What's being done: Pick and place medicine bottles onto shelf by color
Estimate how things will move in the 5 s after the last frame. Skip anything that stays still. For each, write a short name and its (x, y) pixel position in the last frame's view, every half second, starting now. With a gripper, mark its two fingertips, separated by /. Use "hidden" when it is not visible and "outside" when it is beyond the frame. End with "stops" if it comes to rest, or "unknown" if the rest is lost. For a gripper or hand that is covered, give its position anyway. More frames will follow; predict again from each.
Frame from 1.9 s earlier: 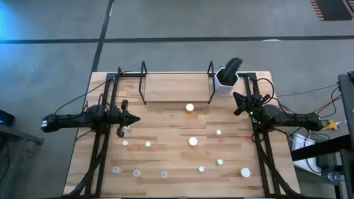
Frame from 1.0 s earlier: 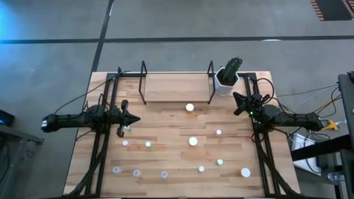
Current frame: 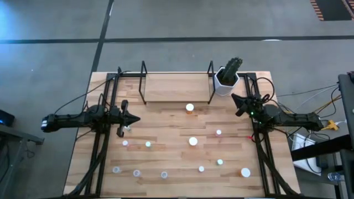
robot's right gripper: (229, 97)/(229, 96) (223, 110)/(223, 110) (215, 124)/(215, 123) (219, 132)/(218, 126) (218, 135)/(217, 128) (218, 136)/(216, 129) (217, 135)/(216, 131) (198, 128)/(198, 125) (181, 94)/(183, 91) (194, 77)/(196, 75) (196, 78)/(198, 75)

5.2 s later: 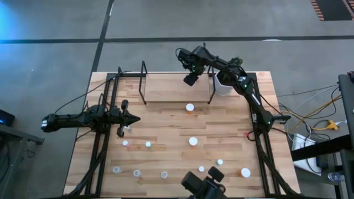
orange pill bottle: (190, 109) hidden hidden hidden hidden (190, 109) (190, 108) (189, 108) (189, 108) hidden (180, 80)
robot's right gripper: (195, 78)/(198, 75) (195, 74)/(199, 69) (185, 88)/(187, 81) (189, 122)/(191, 115) (191, 122)/(195, 113) (186, 112)/(194, 105) (185, 111)/(192, 105) (185, 110)/(190, 106) (178, 110)/(183, 106) (173, 84)/(178, 81) (178, 79)/(183, 77)

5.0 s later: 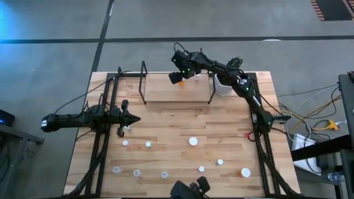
robot's left gripper: (141, 120)/(141, 120) (141, 120)/(141, 120) (141, 120)/(141, 120) (141, 120)/(141, 120) (141, 120)/(141, 120) (141, 120)/(141, 120) (135, 110)/(135, 110) (145, 110)/(145, 110) (169, 119)/(169, 119) (166, 124)/(166, 127) (145, 135)/(143, 142)
robot's right gripper: (178, 79)/(183, 77) (181, 78)/(186, 75) (178, 79)/(186, 75) (173, 73)/(182, 69) (165, 99)/(169, 89) (182, 134)/(186, 124) (202, 146)/(207, 137) (199, 139)/(205, 131) (202, 132)/(208, 123) (204, 127)/(210, 116) (204, 119)/(209, 108)

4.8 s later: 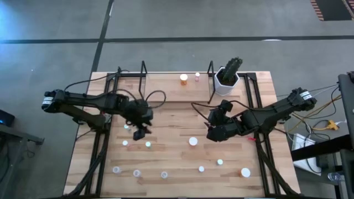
small green bottle: (148, 145) (148, 145) hidden hidden hidden hidden hidden hidden hidden hidden (160, 78)
robot's left gripper: (151, 127)/(150, 133) (149, 140)/(148, 148) (151, 143)/(150, 150) (151, 144)/(150, 150) (149, 144)/(149, 148) (163, 120)/(164, 124) (166, 84)/(168, 87) (160, 78)/(162, 80) (158, 76)/(162, 80) (156, 72)/(162, 78) (150, 75)/(155, 82)

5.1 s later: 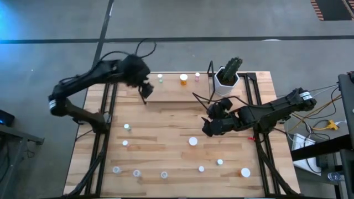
small pink bottle: (126, 144) (126, 144) (126, 144) (126, 144) (126, 144) (126, 144) hidden hidden hidden hidden (157, 93)
robot's left gripper: (148, 80)/(153, 87) (131, 115)/(136, 120) (117, 138)/(125, 142) (120, 141)/(128, 145) (123, 142)/(129, 145) (125, 143)/(129, 145) (142, 142)/(145, 144) (170, 111)/(173, 113) (161, 92)/(164, 94) (155, 91)/(158, 94) (154, 91)/(159, 95)
robot's right gripper: (202, 117)/(208, 108) (191, 114)/(197, 104) (191, 112)/(196, 102) (191, 112)/(196, 102) (191, 112)/(196, 102) (191, 112)/(196, 102) (193, 112)/(198, 102) (203, 112)/(208, 102) (202, 117)/(208, 107) stops

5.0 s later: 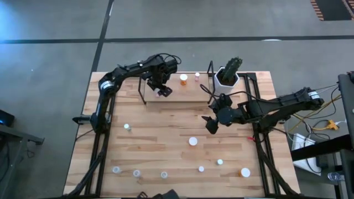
robot's left gripper: (154, 91)/(159, 95) (151, 83)/(157, 87) (141, 91)/(148, 96) (127, 122)/(134, 127) (120, 128)/(127, 131) (112, 129)/(119, 132) (120, 126)/(127, 130) (122, 126)/(128, 132) (127, 126)/(131, 130) (134, 128)/(136, 130) (169, 97)/(171, 99)
robot's right gripper: (202, 117)/(208, 107) (202, 117)/(208, 107) (201, 118)/(205, 107) (191, 110)/(196, 100) (190, 101)/(196, 94) (187, 101)/(194, 94) (186, 98)/(194, 91) (186, 97)/(193, 91) (185, 99)/(192, 92) (185, 99)/(192, 92) (197, 100)/(204, 94)

